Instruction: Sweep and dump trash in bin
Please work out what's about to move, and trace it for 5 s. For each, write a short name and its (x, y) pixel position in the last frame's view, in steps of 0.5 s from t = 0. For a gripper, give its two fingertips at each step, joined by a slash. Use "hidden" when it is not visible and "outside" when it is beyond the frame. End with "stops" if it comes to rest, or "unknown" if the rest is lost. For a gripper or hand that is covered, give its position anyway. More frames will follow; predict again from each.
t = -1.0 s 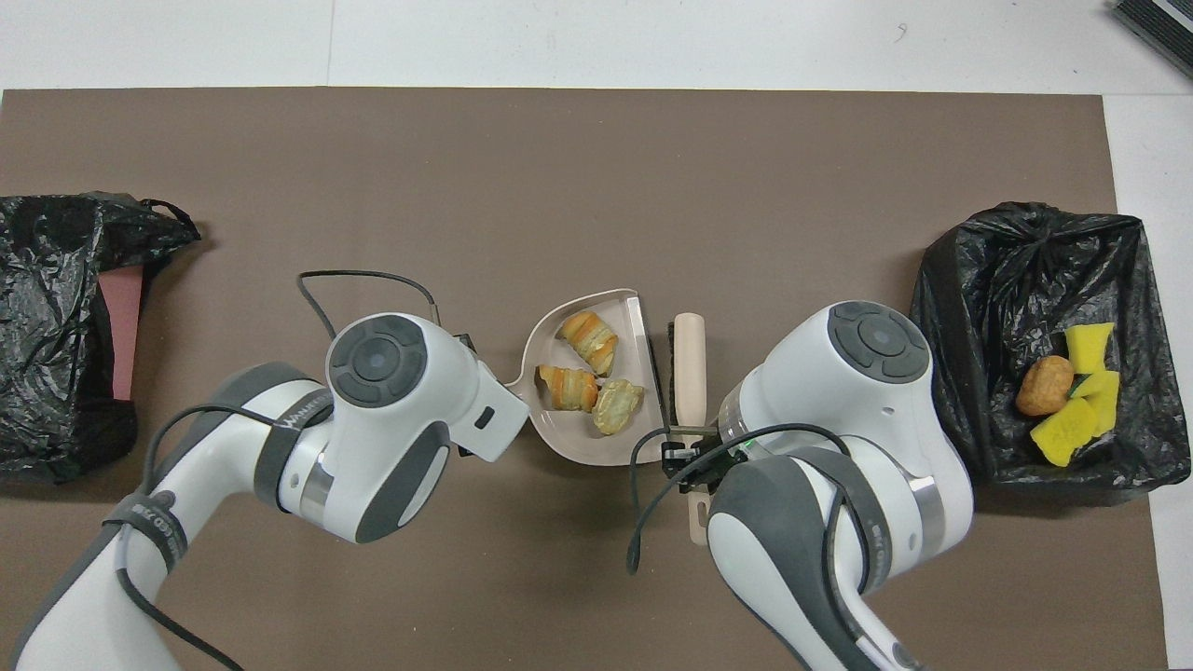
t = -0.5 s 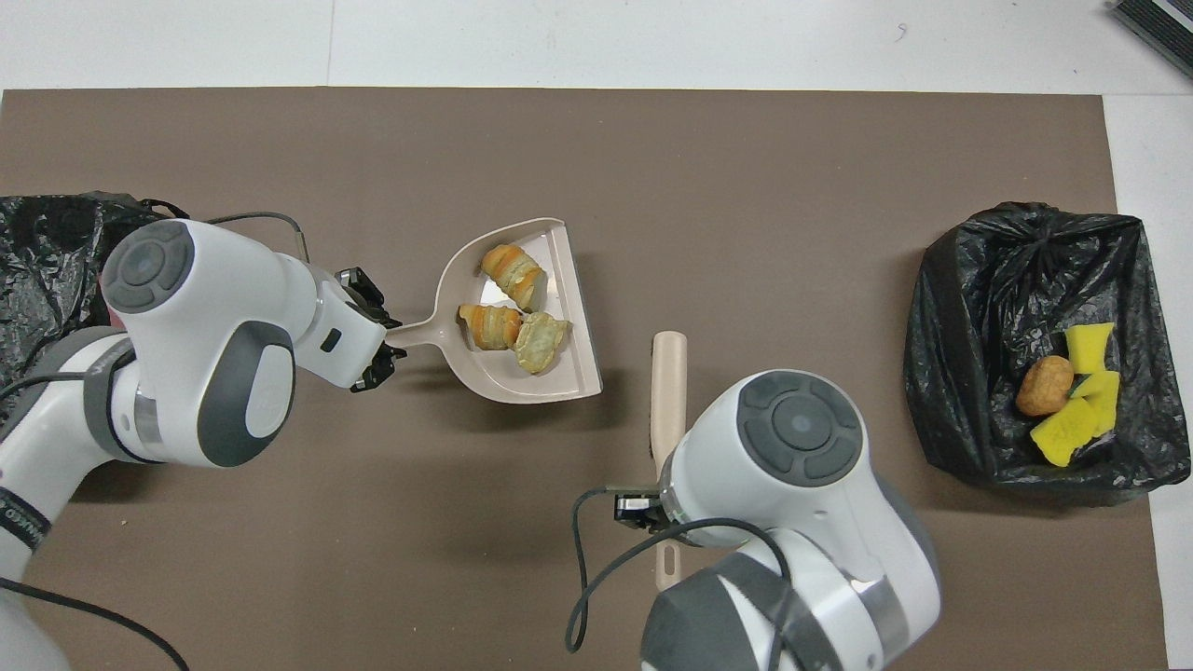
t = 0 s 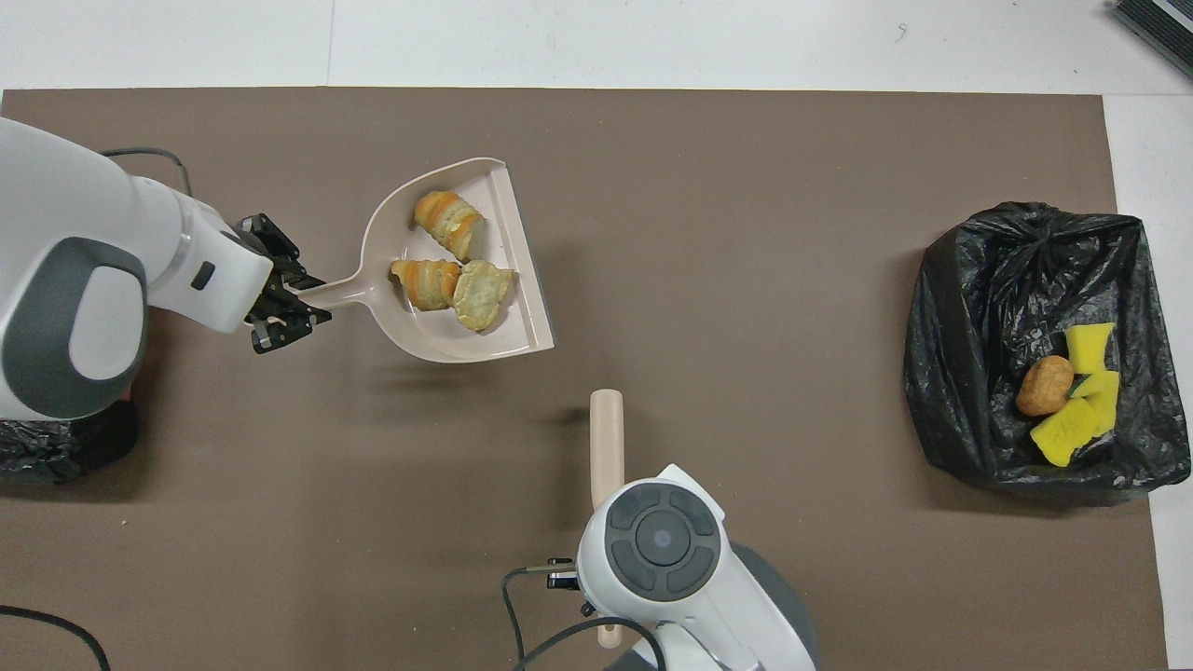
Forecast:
beige dustpan: (447, 267) (312, 231) (103, 288) (0, 341) hidden hidden hidden hidden (0, 257) (75, 226) (216, 214)
beige hand brush: (608, 514) (589, 544) (590, 545) (596, 537) stops
striped croissant piece: (447, 222) (313, 182) (119, 236) (4, 289) hidden hidden (75, 257) (75, 257) (75, 257) (75, 257) hidden
striped croissant piece: (425, 281) (288, 251) (88, 304) (0, 363) hidden hidden (47, 265) (47, 265) (47, 265) (47, 265) hidden
pale bread piece: (481, 295) (349, 261) (138, 322) (21, 380) hidden hidden (56, 328) stops
robot's left gripper: (320, 313)/(315, 287) (183, 288)/(176, 260) outside outside outside outside outside outside outside outside (134, 311)/(104, 296)
robot's right gripper: (622, 576)/(600, 577) (604, 594)/(583, 595) (608, 596)/(583, 598) (635, 558)/(567, 560) (690, 458)/(613, 454) (799, 357)/(719, 351) (987, 309)/(892, 305) (1185, 323)/(1067, 317) outside/(1114, 334) outside/(1111, 336) outside/(1112, 339)

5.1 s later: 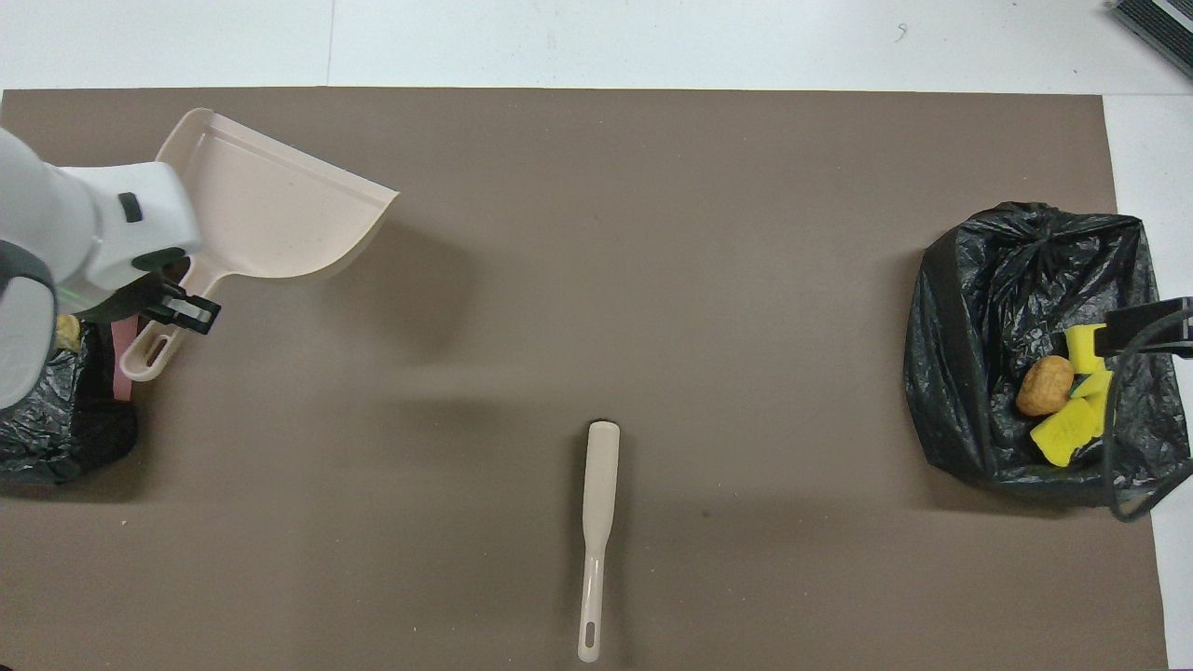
beige dustpan: (265, 214) (400, 230) (512, 252) (554, 260) stops
robot's left gripper: (186, 317)/(155, 304) (401, 322)/(373, 318) (530, 337)/(505, 335) (566, 332)/(526, 333) (509, 273)/(438, 285) (378, 246)/(301, 256) (250, 254)/(166, 252) (199, 287)/(105, 282) (182, 305)/(84, 299) (166, 309)/(64, 302) (160, 310)/(57, 303)
robot's right gripper: outside/(1107, 341) outside/(1082, 349) stops

